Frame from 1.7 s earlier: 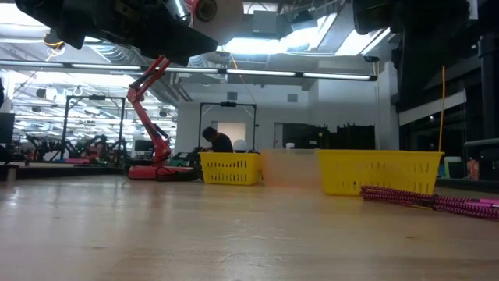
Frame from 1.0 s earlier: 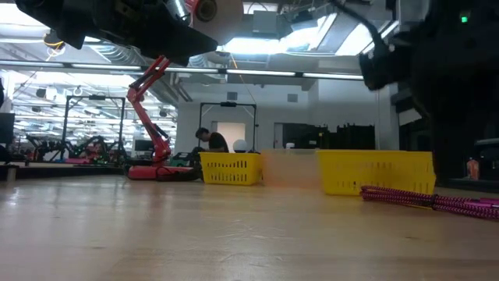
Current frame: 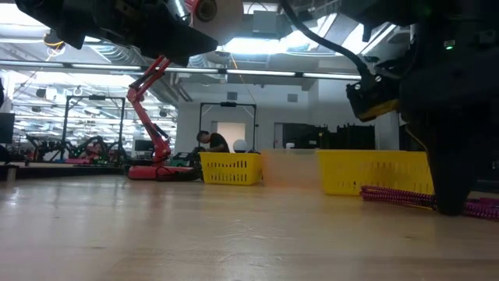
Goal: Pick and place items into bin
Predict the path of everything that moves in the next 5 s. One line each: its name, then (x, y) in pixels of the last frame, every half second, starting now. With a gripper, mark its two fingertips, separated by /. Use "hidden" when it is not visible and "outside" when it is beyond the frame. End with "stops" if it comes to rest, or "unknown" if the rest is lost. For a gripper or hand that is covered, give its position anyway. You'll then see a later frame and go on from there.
pink braided cable bundle: (437, 202) (431, 202) (403, 153) (359, 72) (327, 68) (295, 64) (271, 78) (242, 101) (239, 121) (243, 132) (240, 141)
robot's left gripper: (215, 44)/(215, 44) (215, 45)/(215, 44) (214, 45)/(214, 45) (188, 39)/(188, 39) (187, 43)/(186, 43) (187, 43)/(187, 43) (189, 38)/(189, 38) (189, 41)/(188, 41) (183, 56)/(183, 56) stops
robot's right gripper: (451, 235)/(449, 226) (451, 232)/(450, 231) (407, 175)/(406, 175) (352, 89)/(352, 89) (317, 95)/(317, 95) (286, 71)/(286, 71) (266, 86)/(266, 86) (241, 109)/(241, 109) (238, 131)/(238, 131) (242, 135)/(242, 136) (238, 149)/(239, 149)

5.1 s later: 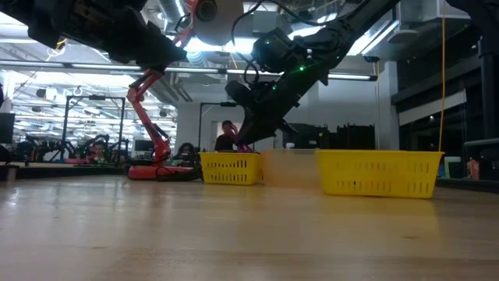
pink braided cable bundle: (239, 143) (232, 156) stops
robot's left gripper: (184, 54)/(184, 54) (184, 54)/(184, 54) (183, 56)/(183, 56) (186, 48)/(186, 48) (188, 49)/(188, 49) (179, 26)/(179, 26) (150, 32)/(150, 32) (139, 35)/(138, 35) (139, 54)/(139, 54) stops
robot's right gripper: (237, 148)/(238, 149) (235, 147)/(240, 150) (226, 112)/(229, 114) (232, 87)/(232, 87) (276, 68)/(276, 68) (330, 33)/(330, 33) (350, 29)/(350, 29) (356, 30)/(356, 30) (366, 35)/(366, 35) (395, 46)/(395, 46) (401, 50)/(401, 50)

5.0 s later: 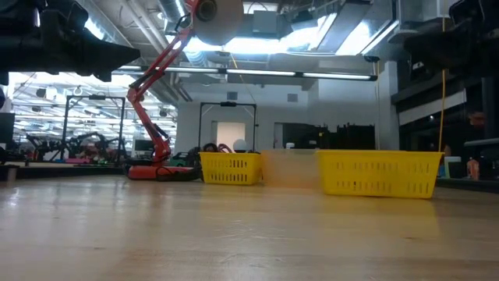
robot's right gripper: (401, 50)/(401, 50) (399, 59)/(399, 59) (399, 60)/(399, 60) (401, 58)/(401, 58) (432, 55)/(432, 55) stops

